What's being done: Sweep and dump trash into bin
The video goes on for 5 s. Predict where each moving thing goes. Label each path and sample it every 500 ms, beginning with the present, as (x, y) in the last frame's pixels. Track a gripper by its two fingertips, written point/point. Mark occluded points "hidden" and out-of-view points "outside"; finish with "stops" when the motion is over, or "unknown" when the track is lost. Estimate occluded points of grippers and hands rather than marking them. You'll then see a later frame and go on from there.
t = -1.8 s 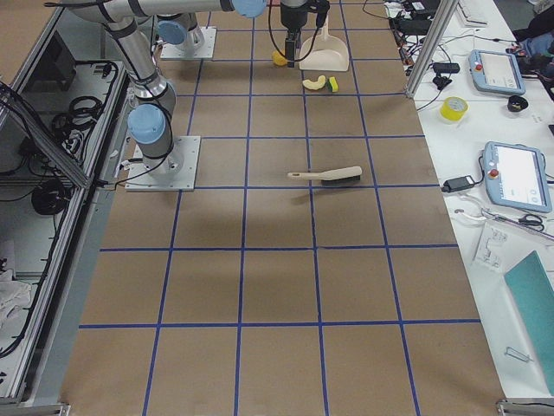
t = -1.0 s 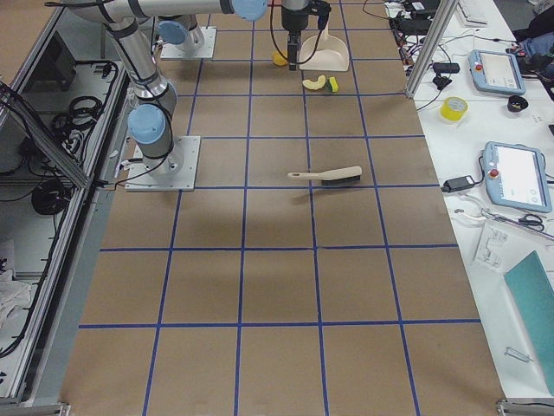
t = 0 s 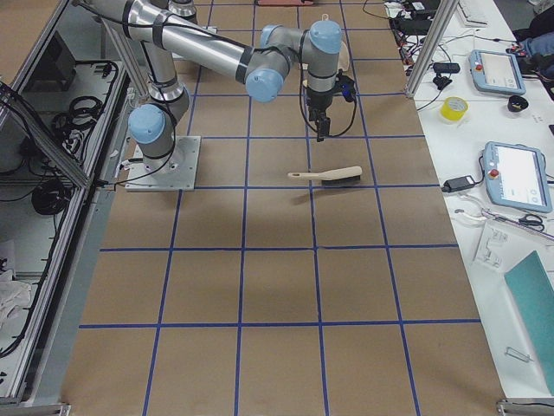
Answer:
beige hand brush with black bristles: (332, 176) (332, 176) (332, 176) (332, 175) (332, 173) (332, 172) (329, 148) (325, 123) (320, 108) (317, 98) (317, 88)
robot's left gripper: (320, 1)/(303, 4) (329, 13)/(311, 14) (333, 19)/(318, 19) (332, 24)/(317, 24) (329, 27)/(320, 28) stops
robot's right gripper: (312, 121)/(319, 140) (310, 146)/(319, 164) (306, 161)/(315, 180) (301, 166)/(308, 184) (299, 171)/(304, 184) (302, 176)/(304, 181) (306, 148)/(307, 154) (298, 116)/(297, 120) (289, 99)/(288, 103) (291, 91)/(290, 95) (291, 85)/(290, 89)

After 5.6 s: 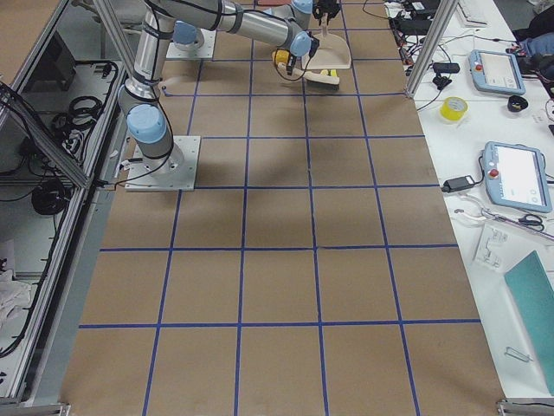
beige hand brush with black bristles: (316, 77) (316, 69) (316, 60) (316, 52) (310, 56) (303, 60) (293, 63) (280, 61) (275, 60) (275, 59) (277, 55)
beige dustpan: (326, 49) (326, 49) (326, 49) (326, 49) (320, 42) (312, 33) (305, 29) (296, 30) stops
curved pale yellow peel: (319, 75) hidden hidden hidden hidden hidden (293, 33) (284, 34) stops
yellow and green sponge: (333, 75) hidden hidden hidden hidden hidden (305, 35) (298, 36) (296, 38) stops
robot's left gripper: (326, 26)/(320, 26) (326, 26)/(320, 26) (326, 26)/(320, 26) (327, 25)/(320, 25) (326, 20)/(320, 20) (319, 10)/(313, 9) (304, 8)/(298, 7) (296, 8)/(290, 8) stops
robot's right gripper: (291, 70)/(290, 73) (298, 56)/(296, 60) (294, 49)/(293, 52) (291, 42)/(289, 46) (285, 40)/(284, 43) (279, 53)/(278, 55) (263, 53)/(261, 56) (252, 51)/(250, 54) stops

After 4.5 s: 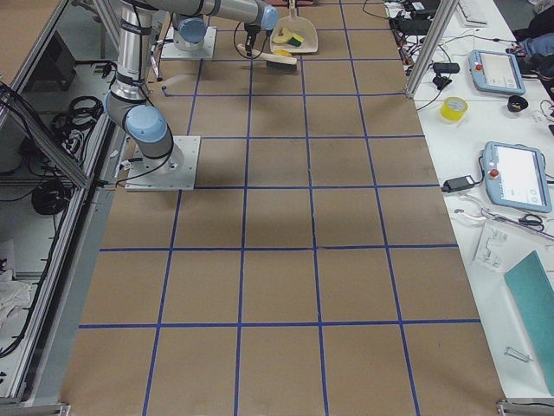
beige hand brush with black bristles: (274, 59) (277, 55) (279, 51) (280, 48) (280, 48) (280, 47) (289, 53) (312, 68) (335, 82) (350, 100) (350, 125)
round orange bun: (282, 55) (283, 50) (284, 45) (286, 41) (289, 38) (292, 35) (293, 34) hidden hidden hidden hidden
robot's left gripper: (295, 9)/(289, 10) (295, 11)/(289, 11) (295, 11)/(289, 11) (295, 11)/(289, 11) (296, 9)/(290, 9) (295, 9)/(289, 9) (295, 9)/(289, 9) outside outside outside outside
robot's right gripper: (250, 52)/(249, 56) (250, 52)/(249, 56) (254, 47)/(253, 51) (259, 37)/(258, 40) (260, 27)/(258, 31) (258, 32)/(256, 35) (256, 40)/(254, 43) (271, 45)/(269, 48) (302, 64)/(302, 68) (323, 103)/(323, 108) (326, 143)/(327, 148)

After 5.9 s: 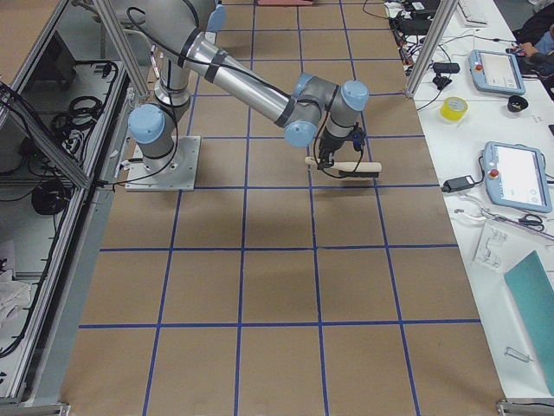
beige hand brush with black bristles: (351, 168) (347, 171) (345, 173) (342, 175) stops
beige dustpan: hidden hidden hidden hidden hidden hidden hidden hidden hidden (329, 30) (329, 42)
robot's left gripper: outside outside outside outside outside outside outside outside outside (327, 10)/(320, 10) (329, 20)/(323, 20)
robot's right gripper: (319, 163)/(319, 169) (317, 167)/(317, 172) (317, 160)/(319, 176) (315, 132)/(316, 151) (300, 88)/(295, 107) (298, 64)/(292, 82) (297, 50)/(291, 67) (297, 55)/(291, 72) (297, 53)/(291, 69) (303, 51)/(300, 66) (301, 49)/(299, 66)

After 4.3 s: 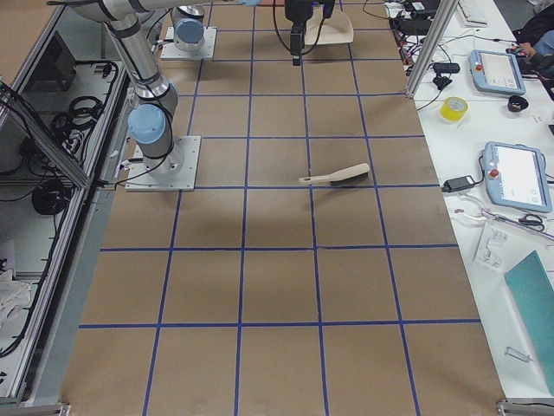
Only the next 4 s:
beige dustpan: (328, 24) (330, 40) (328, 45) (327, 48) stops
robot's left gripper: (325, 3)/(319, 3) (328, 19)/(322, 19) (329, 22)/(323, 22) (329, 25)/(322, 25) (331, 22)/(322, 22) (326, 9)/(316, 11) outside outside outside

